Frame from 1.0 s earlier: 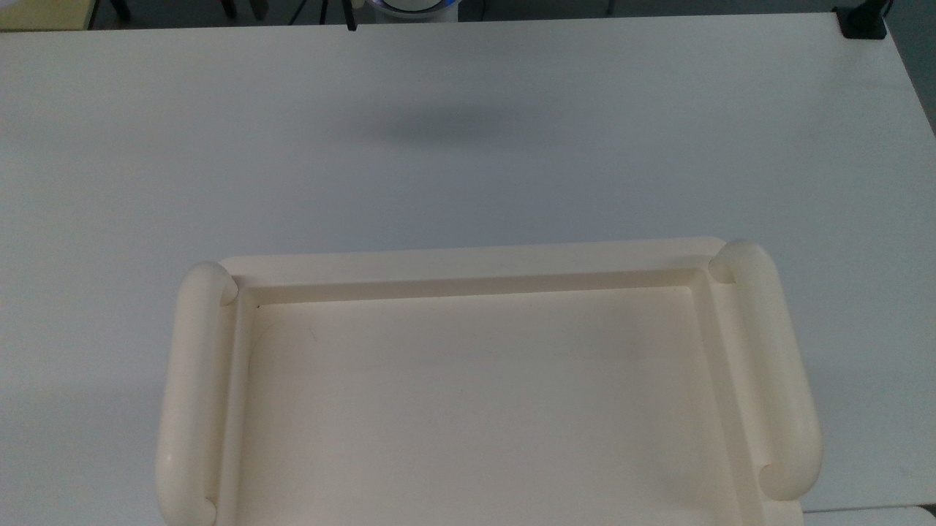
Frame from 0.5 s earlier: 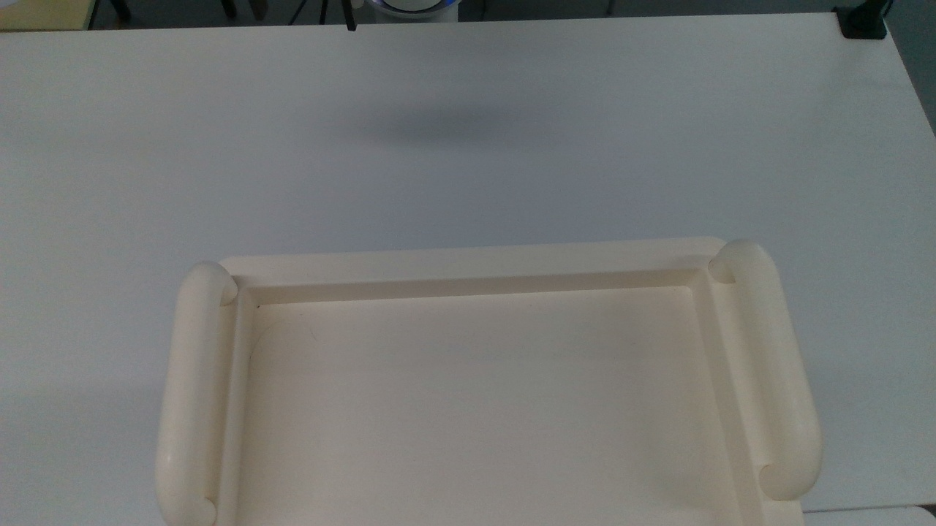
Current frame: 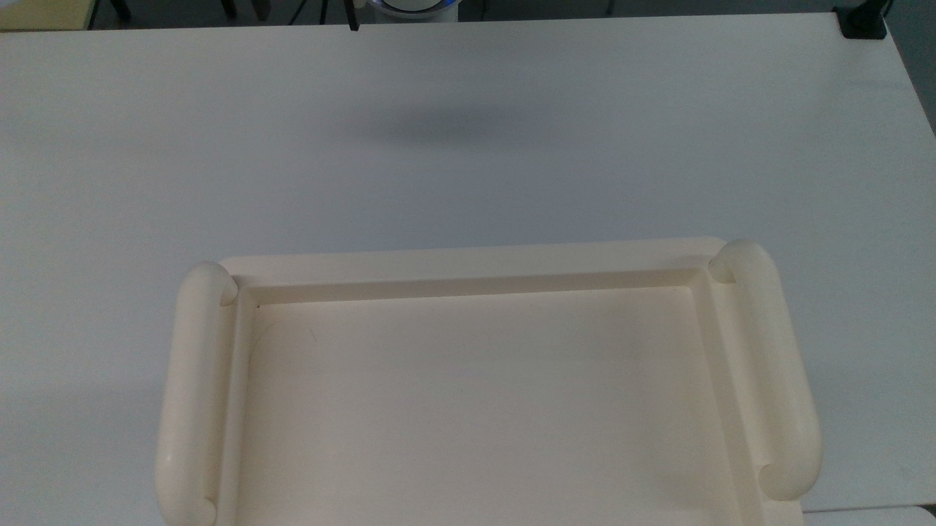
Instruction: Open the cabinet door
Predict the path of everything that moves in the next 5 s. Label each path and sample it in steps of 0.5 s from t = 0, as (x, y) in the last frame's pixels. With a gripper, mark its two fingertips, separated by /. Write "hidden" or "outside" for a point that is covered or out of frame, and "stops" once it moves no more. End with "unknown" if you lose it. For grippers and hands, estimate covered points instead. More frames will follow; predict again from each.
gripper: (271, 18)/(354, 28) (271, 21)/(355, 30) (274, 34)/(357, 41) (284, 37)/(367, 40) (321, 117)/(408, 111) (471, 194)/(564, 177) (525, 270)/(619, 262) (550, 299)/(638, 297) (587, 303)/(641, 302) (583, 309)/(633, 309) (595, 314)/(615, 314)

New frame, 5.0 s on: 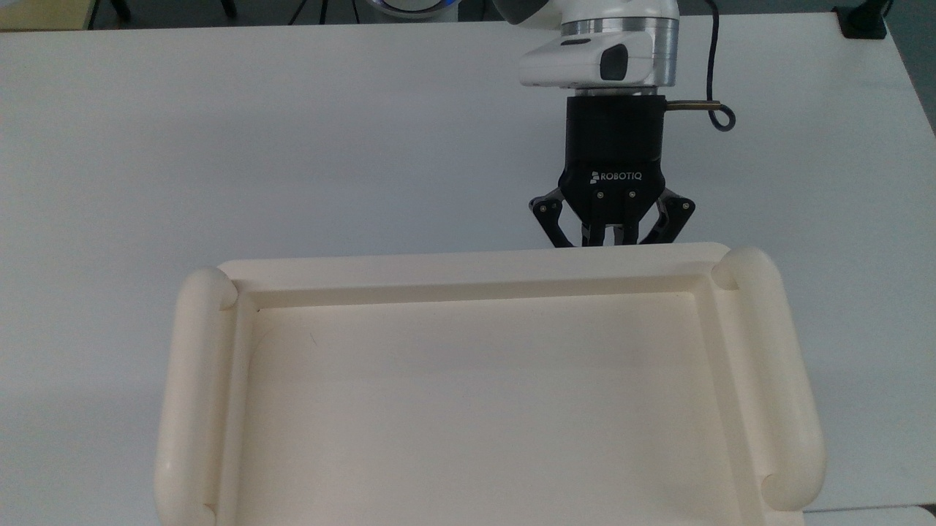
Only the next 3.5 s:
cream cabinet door: hidden hidden hidden (474, 285) (457, 251) (447, 239) (442, 235) (441, 233)
gripper: (595, 314)/(615, 314) (599, 314)/(615, 314) (594, 295)/(610, 295) (567, 243)/(588, 243) (496, 167)/(575, 165) (405, 83)/(490, 82) (306, 4)/(394, 12) (259, 3)/(344, 16)

